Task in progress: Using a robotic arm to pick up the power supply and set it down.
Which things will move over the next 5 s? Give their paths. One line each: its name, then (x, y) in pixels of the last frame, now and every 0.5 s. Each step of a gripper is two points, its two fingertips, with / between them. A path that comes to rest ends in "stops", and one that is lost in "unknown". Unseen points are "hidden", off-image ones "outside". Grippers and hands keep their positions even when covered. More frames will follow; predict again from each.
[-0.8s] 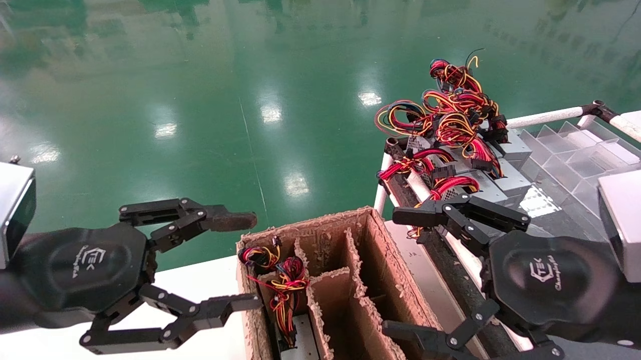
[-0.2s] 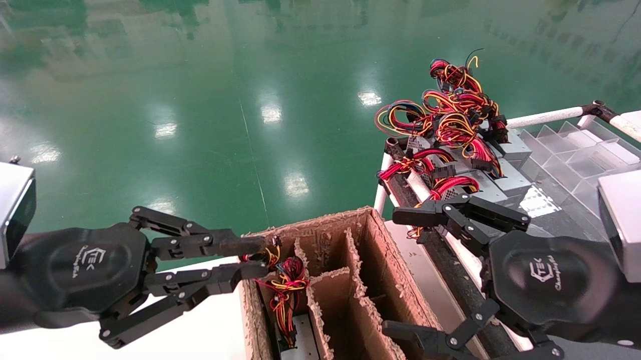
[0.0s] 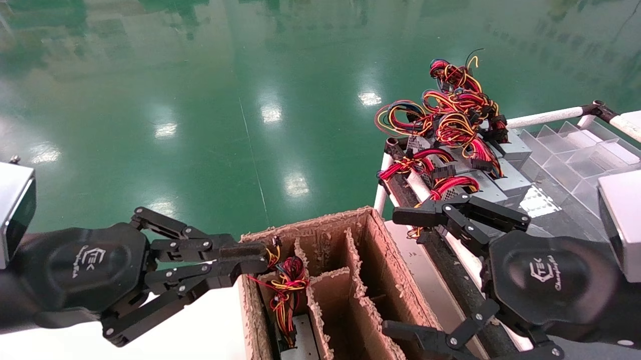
grey power supply with coloured wires: (294, 326) (294, 326) (294, 326) (294, 326) (294, 326) (294, 326) (294, 327) (294, 330) (294, 329) (295, 322) (307, 283)
robot's left gripper: (267, 268)/(266, 248) (267, 261)/(267, 255) (267, 269)/(265, 246) (261, 293)/(258, 227) (251, 315)/(248, 213) (248, 321)/(245, 210) stops
robot's right gripper: (406, 331)/(408, 242) (405, 329)/(408, 242) (402, 270)/(415, 208) (345, 263)/(363, 216) (293, 290)/(311, 245) (277, 300)/(295, 257) (277, 306)/(292, 269) (281, 303)/(289, 282) (286, 297)/(289, 290) (293, 284)/(295, 280) (317, 221)/(319, 217)

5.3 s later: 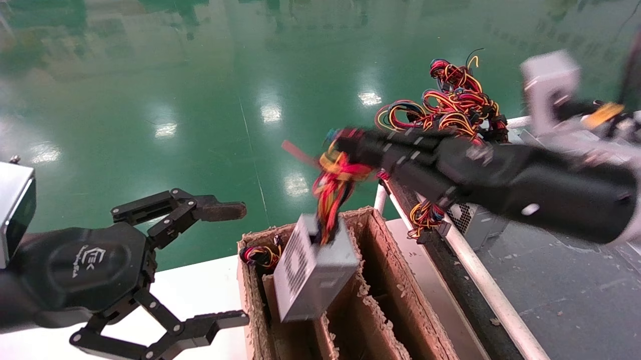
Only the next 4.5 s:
grey power supply with coloured wires: (319, 249) (417, 144) (496, 138) (573, 140) (608, 175) (581, 192) (557, 189) (539, 180) (529, 180) (528, 180)
robot's right gripper: (355, 161)/(357, 157) (453, 32)/(455, 29) outside outside outside outside (613, 95)/(617, 93) (568, 95)/(572, 92) (553, 92)/(557, 90) (554, 88)/(564, 84)

